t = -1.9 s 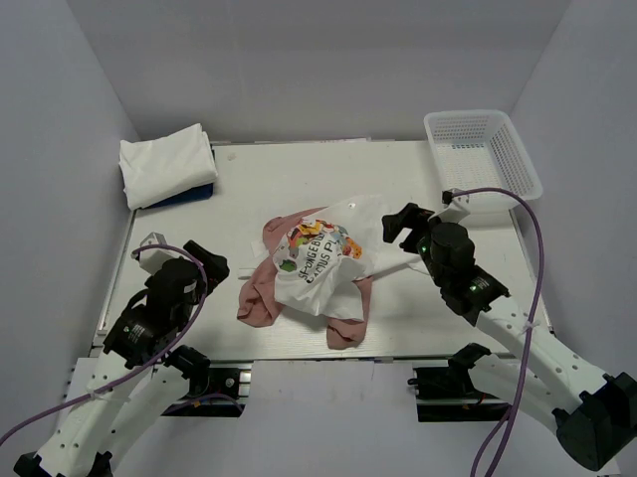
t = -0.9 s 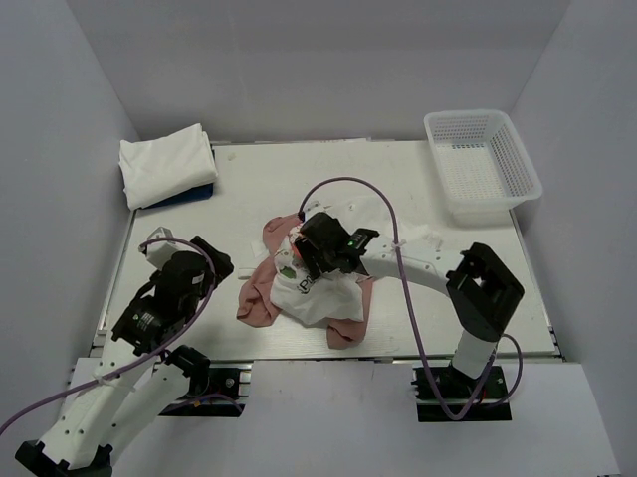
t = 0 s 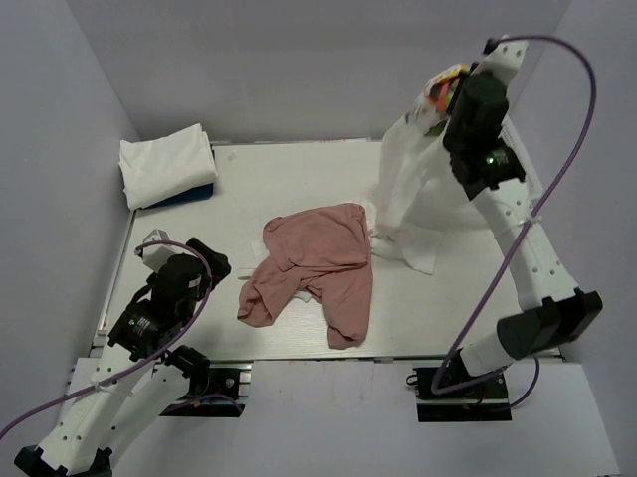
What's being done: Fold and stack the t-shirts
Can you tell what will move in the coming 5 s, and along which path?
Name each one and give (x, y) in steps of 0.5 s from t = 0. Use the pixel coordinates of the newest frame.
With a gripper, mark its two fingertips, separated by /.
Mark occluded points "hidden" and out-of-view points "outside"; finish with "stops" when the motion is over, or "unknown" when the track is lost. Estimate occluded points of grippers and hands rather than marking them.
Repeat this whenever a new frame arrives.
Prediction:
white SpongeBob print t-shirt: (424, 159) (447, 163) (469, 166) (475, 168) stops
plain white t-shirt: (344, 250) (344, 250) (344, 250) (344, 250) (344, 250) (342, 246) (359, 162) (410, 82) (507, 100) (489, 149) (480, 163)
robot's left gripper: (197, 278)/(224, 256) (196, 280)/(223, 258) (196, 282)/(223, 260) (196, 282)/(223, 259) (199, 279)/(225, 257) (199, 279)/(225, 257) (199, 280)/(225, 257) (198, 280)/(225, 257) (200, 283)/(227, 261) (198, 285)/(226, 263) (212, 279)/(242, 261)
robot's right gripper: (473, 86)/(476, 87) (547, 44)/(550, 45) (469, 132)/(500, 140) (383, 134)/(411, 123) (372, 218)/(399, 208) (369, 227)/(369, 227) (364, 147)/(366, 146) (466, 18)/(469, 18) (543, 58)/(545, 58) (465, 180)/(467, 180) (449, 140)/(481, 147)

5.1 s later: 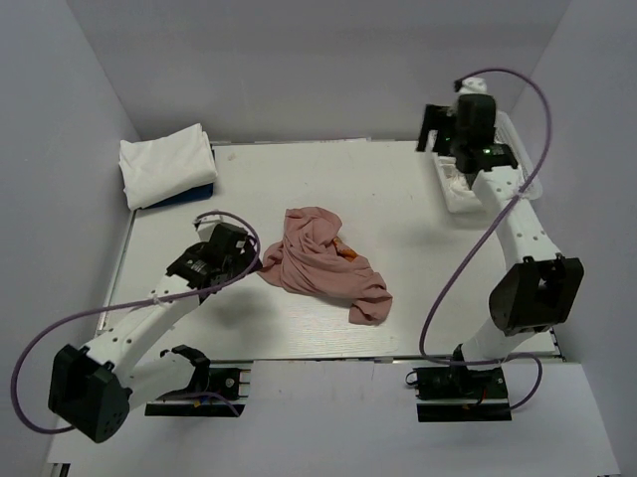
pink Mario print t-shirt: (322, 265) (322, 265) (324, 265) (313, 228) (326, 213) (358, 218) (326, 284) stops
robot's left gripper: (223, 275)/(253, 261) (248, 271)/(279, 268) (268, 259)/(271, 259) (243, 222)/(243, 222) (162, 169)/(162, 169) (77, 187)/(77, 187) (195, 240)/(199, 237) (191, 250)/(218, 230) (192, 294)/(218, 271) (195, 287)/(219, 265) (208, 265)/(208, 265)
robot's right gripper: (420, 139)/(453, 141) (327, 234)/(351, 227) (325, 223)/(325, 223) (364, 177)/(364, 177) (488, 97)/(488, 97) (619, 69)/(619, 69) (424, 184)/(424, 184) (393, 195)/(424, 197) (383, 257)/(411, 265) (376, 282)/(402, 286) (382, 284)/(382, 284)

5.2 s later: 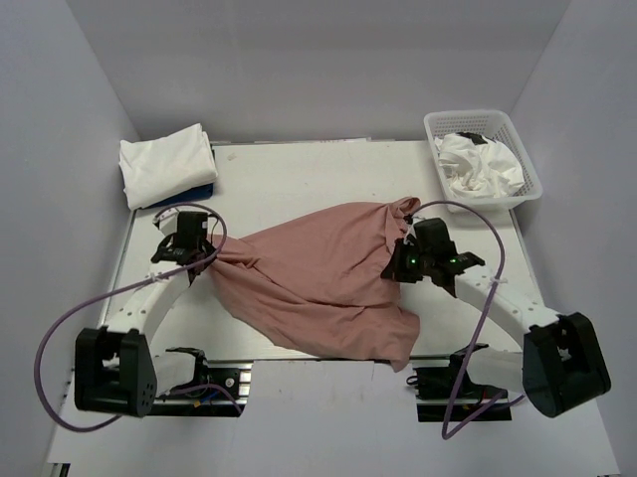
pink Mario print t-shirt: (321, 284) (319, 262) (338, 203) (313, 232) (308, 283) (305, 295) (304, 281) (303, 247) (301, 243) stops
robot's left gripper: (206, 255)/(206, 255) (186, 210)/(186, 210) (135, 174)/(135, 174) (116, 161)/(116, 161) (203, 214)/(224, 200) (214, 246)/(241, 229) (231, 258)/(258, 244) (236, 205)/(262, 195) (216, 262)/(244, 244) (229, 295)/(255, 276) (239, 339)/(266, 321)
robot's right gripper: (383, 274)/(383, 274) (421, 211)/(421, 211) (509, 146)/(509, 146) (515, 153)/(515, 153) (390, 228)/(410, 232) (383, 232)/(411, 241) (375, 242)/(401, 251) (374, 204)/(399, 213) (395, 230)/(421, 242) (397, 257)/(422, 269) (396, 267)/(410, 274)

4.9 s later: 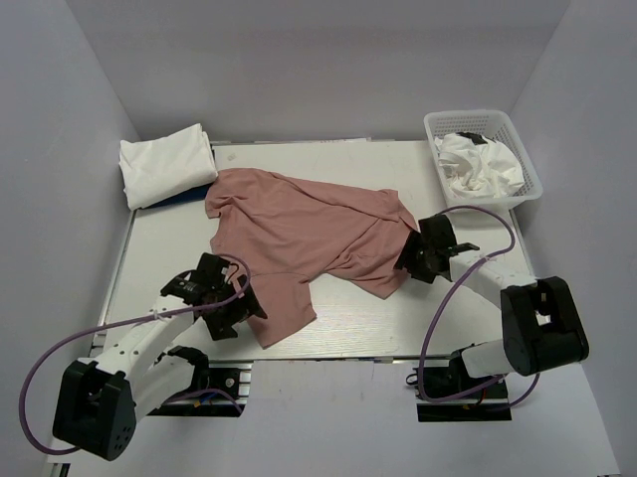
pink Mario print t-shirt: (301, 242) (301, 242) (302, 240) (305, 225) (297, 213) (270, 228) (307, 250) (311, 296) (310, 293) (309, 289) (309, 286)
robot's left gripper: (238, 334)/(266, 316) (246, 346)/(274, 329) (266, 339)/(266, 339) (251, 232)/(251, 232) (133, 161)/(133, 161) (12, 149)/(12, 149) (69, 98)/(69, 98) (229, 168)/(251, 162) (218, 173)/(248, 163) (213, 261)/(241, 249) (215, 254)/(242, 240)
robot's right gripper: (395, 266)/(412, 274) (401, 267)/(401, 267) (402, 267)/(402, 267) (418, 228)/(418, 228) (467, 168)/(467, 168) (591, 130)/(591, 130) (565, 129)/(565, 129) (408, 211)/(427, 215) (390, 209)/(417, 214) (374, 252)/(400, 260) (415, 260)/(442, 273)

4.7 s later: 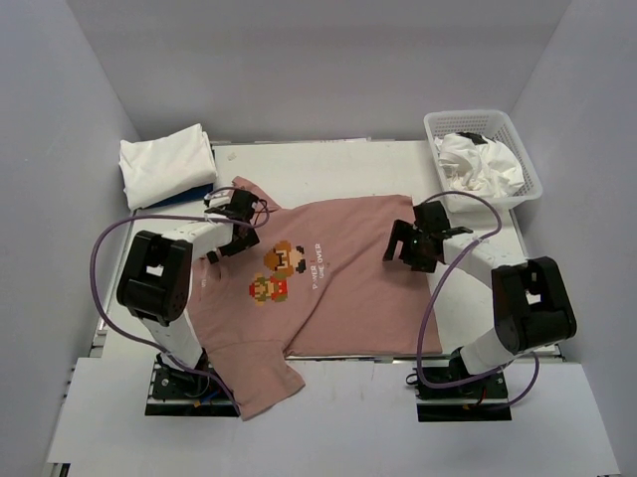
pink Mario print t-shirt: (309, 288) (310, 285) (311, 281) (311, 278) (312, 277) (313, 276) (312, 260) (311, 240) stops
robot's left gripper: (215, 258)/(242, 246) (218, 251)/(245, 239) (219, 247)/(248, 234) (215, 296)/(242, 279) (214, 288)/(241, 272) (228, 251)/(257, 239) (241, 221)/(269, 213) (248, 194)/(275, 189) (225, 233)/(255, 218) (225, 344)/(249, 323) (235, 346)/(241, 339)
robot's right gripper: (385, 258)/(412, 267) (419, 261)/(446, 275) (380, 257)/(409, 261) (383, 298)/(414, 301) (402, 294)/(432, 302) (386, 262)/(417, 263) (384, 240)/(412, 244) (386, 214)/(414, 217) (388, 228)/(416, 235) (400, 238)/(426, 252) (407, 277)/(434, 291)

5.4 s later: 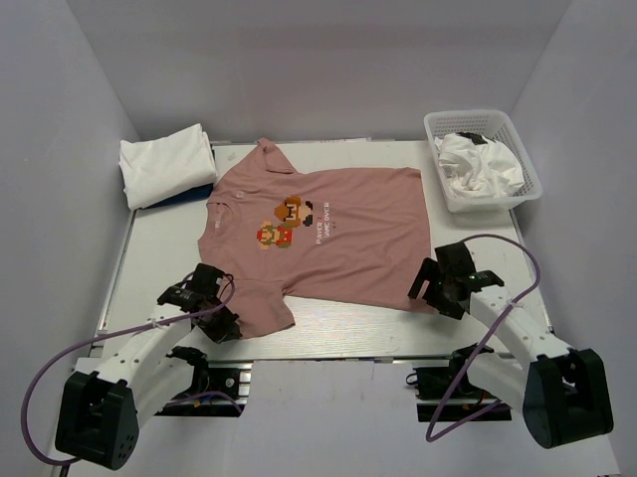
pink Mario print t-shirt: (311, 240) (311, 240) (311, 240) (311, 240) (314, 241) (324, 244) (324, 237) (322, 221) (322, 212) stops
robot's left gripper: (239, 335)/(239, 335) (236, 334)/(236, 334) (233, 331)/(233, 331) (234, 328)/(234, 328) (237, 333)/(237, 333) (239, 325)/(239, 325) (251, 273)/(251, 273) (247, 223)/(247, 223) (251, 203)/(251, 203) (258, 179)/(266, 177) (240, 189)/(268, 182)
robot's right gripper: (412, 296)/(440, 310) (412, 286)/(436, 296) (409, 285)/(436, 297) (415, 298)/(432, 307) (431, 305)/(431, 305) (440, 304)/(440, 304) (429, 271)/(429, 271) (423, 228)/(423, 228) (425, 209)/(425, 209) (425, 208)/(425, 208) (404, 198)/(431, 208)

